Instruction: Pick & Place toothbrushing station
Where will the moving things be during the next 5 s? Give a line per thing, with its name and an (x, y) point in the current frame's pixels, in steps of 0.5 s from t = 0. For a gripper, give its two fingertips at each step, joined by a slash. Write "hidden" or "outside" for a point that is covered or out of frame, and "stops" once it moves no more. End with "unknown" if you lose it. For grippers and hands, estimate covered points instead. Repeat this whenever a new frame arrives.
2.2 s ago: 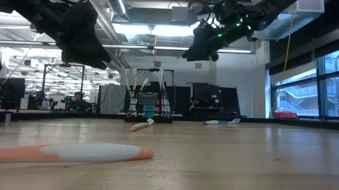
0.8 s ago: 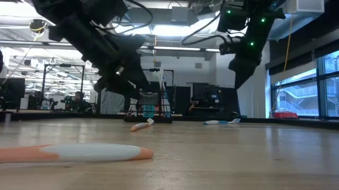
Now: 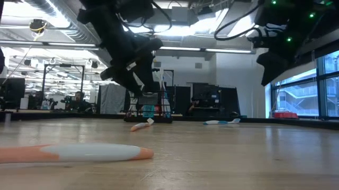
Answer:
orange and white toothbrush: (142, 125) (142, 125) (141, 125) (130, 124) (126, 124) (125, 120) (142, 102) (157, 95) (157, 86) (148, 66) (144, 57)
robot's left gripper: (141, 95)/(153, 91) (139, 116)/(152, 113) (134, 125)/(146, 124) (128, 126)/(133, 126) (127, 126)/(128, 126) (127, 125)/(128, 125) (145, 100)/(146, 100) (165, 90)/(165, 90) (163, 87)/(164, 87) (151, 61)/(151, 60) (147, 49)/(148, 49)
robot's right gripper: (263, 85)/(268, 82) (254, 82)/(262, 81) (253, 82)/(261, 81) stops

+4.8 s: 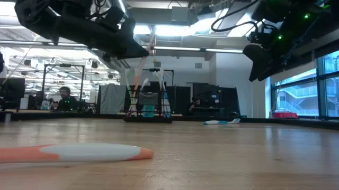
orange and white toothbrush: (145, 59) (143, 54) (140, 52) (139, 62) (139, 71) (138, 78) (138, 84) (137, 88) (136, 91) stops
robot's left gripper: (147, 54)/(148, 54) (145, 47)/(146, 47) (143, 44)/(144, 44) (140, 58)/(140, 58) (138, 62)/(138, 62) (140, 66)/(141, 66) (141, 79)/(141, 79) (139, 82)/(141, 82) (137, 84)/(139, 85) (136, 84)/(143, 85) (130, 81)/(142, 84)

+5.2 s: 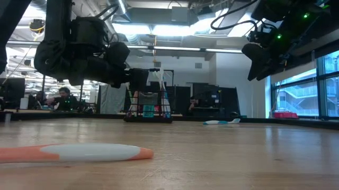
robot's left gripper: (132, 79)/(144, 82) (131, 64)/(143, 67) (129, 30)/(140, 28) outside outside (100, 30)/outside (71, 38)/outside (62, 6)/outside (24, 21)/outside outside outside

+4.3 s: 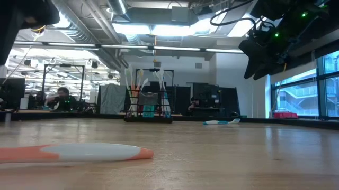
orange and white toothbrush: (69, 153) (69, 153) (69, 153) (72, 149) (76, 145) (81, 140) (102, 126) (122, 125) (127, 130) stops
robot's left gripper: outside outside outside outside outside (20, 142)/(19, 142) (60, 121)/(59, 121) (95, 100)/(95, 100) (104, 101)/(104, 101) (134, 105)/(125, 108) (135, 131)/(124, 136)

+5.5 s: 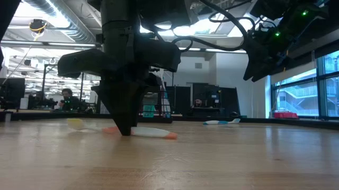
orange and white toothbrush: (123, 130) (125, 118) (127, 106) (129, 94) (153, 78) (176, 63) (196, 38) (213, 18) (220, 10) (221, 9) (219, 17)
robot's left gripper: (126, 141)/(123, 142) (127, 139)/(125, 139) (129, 109)/(128, 110) (134, 95)/(133, 95) (155, 77)/(154, 78) (178, 62)/(177, 64) (189, 43)/(188, 44) (208, 18)/(206, 20) (217, 8)/(216, 10) (217, 9)/(215, 12) (215, 13)/(213, 16)
robot's right gripper: (245, 80)/(253, 81) (246, 81)/(253, 83) (262, 79)/(263, 82) (259, 68)/(258, 74) (231, 58)/(234, 66) (217, 56)/(218, 68) (205, 23)/(203, 43) (207, 8)/(204, 31) (195, 9)/(192, 32) (191, 12)/(188, 33) (187, 11)/(187, 13)

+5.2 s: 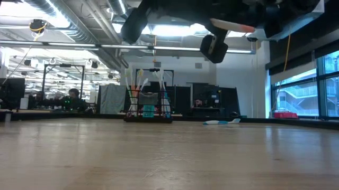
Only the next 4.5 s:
orange and white toothbrush: (217, 23) (212, 42) (208, 49) (203, 55) (193, 54) (181, 41) (174, 62) (171, 68) (169, 61) (169, 69)
robot's left gripper: (212, 16)/(210, 20) (211, 17)/(204, 30) (188, 32)/(186, 42) (157, 60)/(158, 67) (136, 59)/(139, 62) (128, 65)/(132, 64) (131, 66)/(134, 63) stops
robot's right gripper: (187, 12)/(187, 13) (188, 22)/(187, 24) (187, 36)/(187, 37) (189, 36)/(189, 37) (186, 40)/(186, 41) (179, 28)/(179, 29) (172, 50)/(173, 50) (169, 58)/(169, 58) (167, 50)/(168, 50) (167, 58)/(168, 58)

